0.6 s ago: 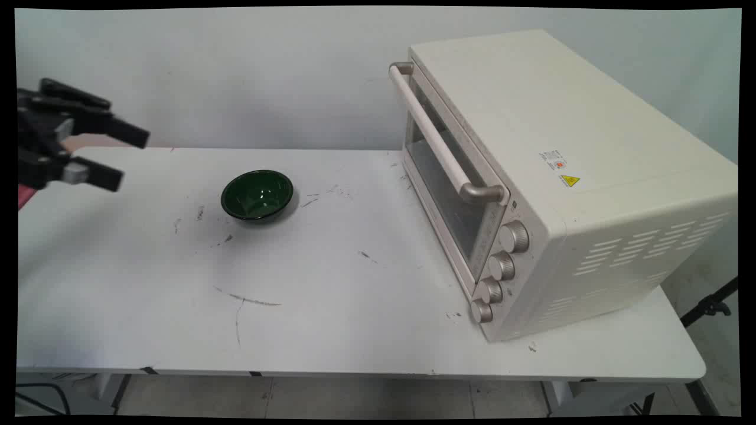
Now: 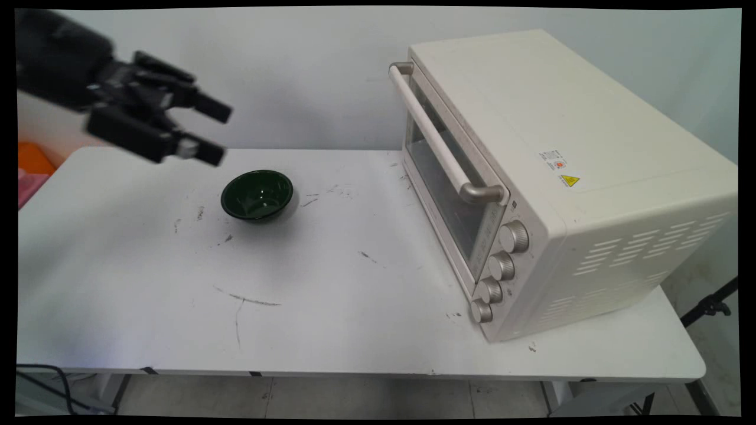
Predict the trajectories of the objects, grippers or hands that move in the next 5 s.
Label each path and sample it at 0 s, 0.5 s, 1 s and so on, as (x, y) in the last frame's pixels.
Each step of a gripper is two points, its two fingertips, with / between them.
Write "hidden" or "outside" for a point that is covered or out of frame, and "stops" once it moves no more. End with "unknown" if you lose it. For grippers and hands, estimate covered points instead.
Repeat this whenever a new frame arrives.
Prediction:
oven door with glass window and handle: (445, 169) (445, 169) (445, 169) (445, 169) (445, 169) (445, 169) (440, 170) (430, 174) (418, 180) (407, 185) (398, 192)
black robot gripper: (229, 116)/(221, 157) (302, 100)/(306, 140) (375, 85)/(390, 124) (416, 97)/(433, 133) (437, 112)/(451, 135) (446, 124)/(455, 135) (441, 137)/(447, 145) (424, 147)/(430, 155) (402, 152)/(408, 161) (381, 157)/(387, 166) (363, 169)/(369, 178)

